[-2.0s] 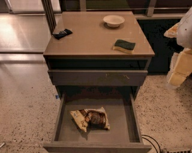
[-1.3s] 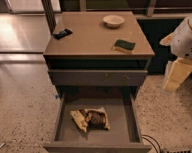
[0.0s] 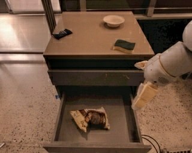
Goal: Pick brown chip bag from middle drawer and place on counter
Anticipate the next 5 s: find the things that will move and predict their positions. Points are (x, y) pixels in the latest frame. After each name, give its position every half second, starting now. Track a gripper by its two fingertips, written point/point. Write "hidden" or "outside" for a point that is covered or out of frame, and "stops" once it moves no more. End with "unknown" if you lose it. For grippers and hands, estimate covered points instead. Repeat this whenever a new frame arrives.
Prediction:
robot gripper with yellow fingers: (135, 109)/(135, 65) (130, 114)/(131, 71) (123, 121)/(124, 79) (115, 128)/(116, 87) (111, 131)/(114, 93) (108, 132)/(113, 96) (107, 133)/(113, 98) (99, 133)/(106, 101) (91, 134)/(97, 103) (84, 139)/(91, 108) (85, 138)/(91, 108)

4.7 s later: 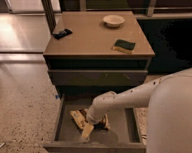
brown chip bag: (90, 119) (90, 119) (90, 120) (90, 121) (89, 122) (88, 122) (84, 121) (82, 116) (80, 108) (74, 98) (65, 85)
robot gripper with yellow fingers: (84, 139)/(91, 108) (85, 137)/(91, 109) (86, 135)/(91, 111) (87, 131)/(90, 115) (88, 128)/(90, 118) (88, 124)/(89, 120) (86, 121)/(86, 118) (84, 114)/(85, 111) (83, 105)/(83, 101) (80, 93)/(79, 89) (72, 79)/(71, 74)

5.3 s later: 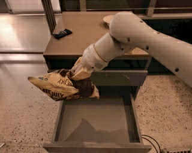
brown chip bag: (65, 85) (62, 75) (57, 59) (59, 43) (63, 39) (66, 37) (71, 32) (76, 34) (80, 36) stops
robot gripper with yellow fingers: (72, 79)/(71, 74) (68, 68)/(67, 63) (64, 50)/(63, 45) (67, 34)/(66, 29) (70, 31)/(69, 26) (72, 30)/(72, 25) (77, 26)/(76, 22) (80, 29)/(79, 25) (82, 31)/(82, 28) (82, 33)/(82, 27) (82, 35)/(82, 26)

